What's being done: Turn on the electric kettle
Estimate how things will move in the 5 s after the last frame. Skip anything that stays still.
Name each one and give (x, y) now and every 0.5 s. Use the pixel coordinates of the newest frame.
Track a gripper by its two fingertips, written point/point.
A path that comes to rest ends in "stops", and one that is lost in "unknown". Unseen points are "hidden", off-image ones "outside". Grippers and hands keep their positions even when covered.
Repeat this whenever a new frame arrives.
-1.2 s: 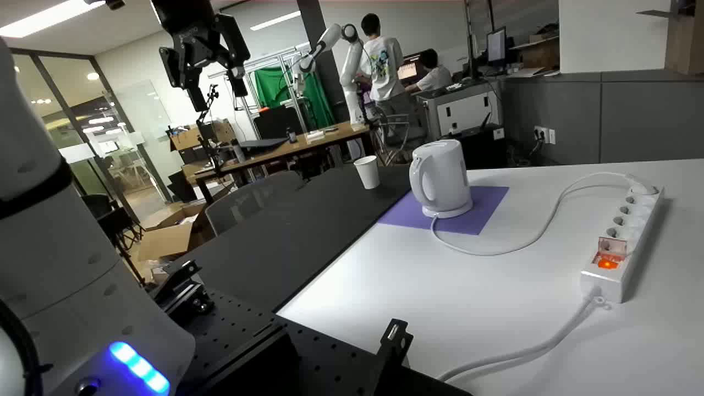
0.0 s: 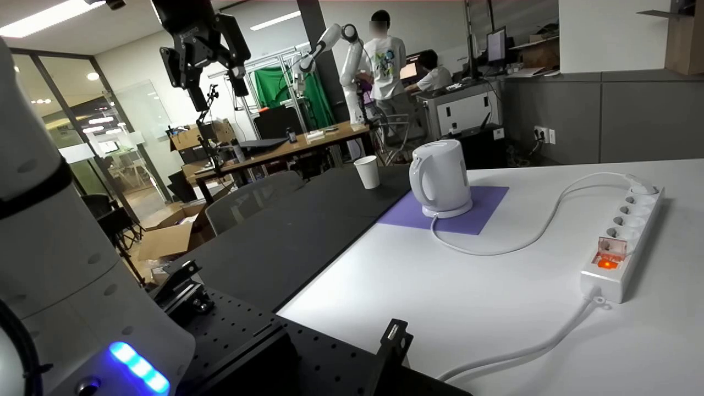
gripper: (244, 95)/(207, 109) (323, 90)/(299, 103) (372, 111)/(367, 113) (367, 108)/(367, 108) (374, 108)/(373, 108) (404, 125)/(404, 125) (415, 142)/(414, 142) (420, 153)/(419, 153) stops

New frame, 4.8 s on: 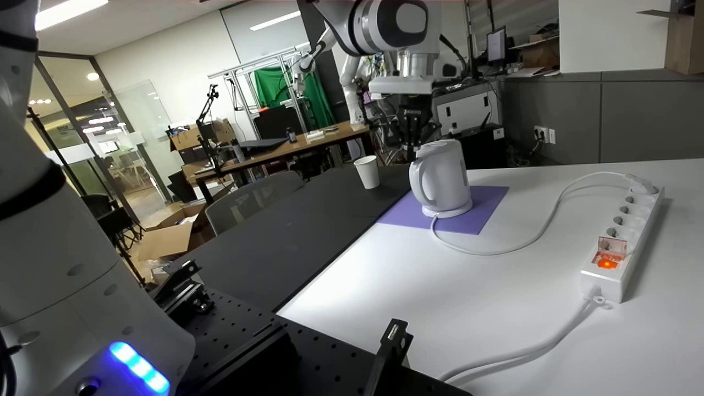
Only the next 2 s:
gripper: (412, 160)/(412, 160) (425, 151)/(425, 151) (427, 139)/(427, 139) (421, 106)/(410, 108) (424, 69)/(394, 80)

